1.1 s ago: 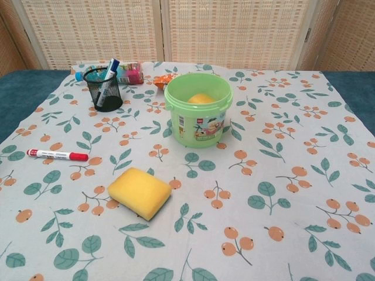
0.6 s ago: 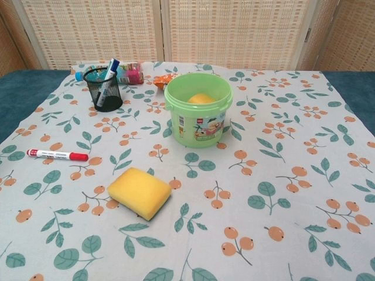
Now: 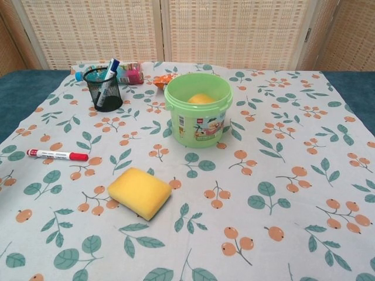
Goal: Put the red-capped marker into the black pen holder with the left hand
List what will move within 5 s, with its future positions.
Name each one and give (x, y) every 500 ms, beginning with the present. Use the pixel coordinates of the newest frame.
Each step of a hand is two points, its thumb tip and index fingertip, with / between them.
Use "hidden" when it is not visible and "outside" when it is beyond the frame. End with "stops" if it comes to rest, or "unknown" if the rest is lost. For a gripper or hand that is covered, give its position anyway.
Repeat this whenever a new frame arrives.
red-capped marker: (57, 155) (57, 155) (57, 155) (57, 155) (57, 155) (56, 156) (54, 155) (48, 124) (49, 60) (83, 23) (108, 34)
left robot hand: outside (73, 153)/(100, 107) (69, 154)/(80, 135) (55, 157)/(63, 142) (62, 161)/(68, 148) (63, 162)/(67, 152) (62, 159)/(64, 151) (56, 128)/(57, 119) (55, 60)/(54, 50) (82, 18)/(80, 9) (108, 30)/(107, 22)

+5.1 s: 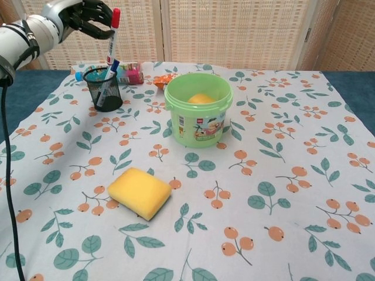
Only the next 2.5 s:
red-capped marker: (113, 36) (112, 51) (107, 64) (105, 81) stops
left robot hand: (113, 33)/(112, 25) (114, 46)/(113, 38) (106, 52)/(108, 43) (98, 43)/(103, 25) (59, 51)/(75, 21) outside

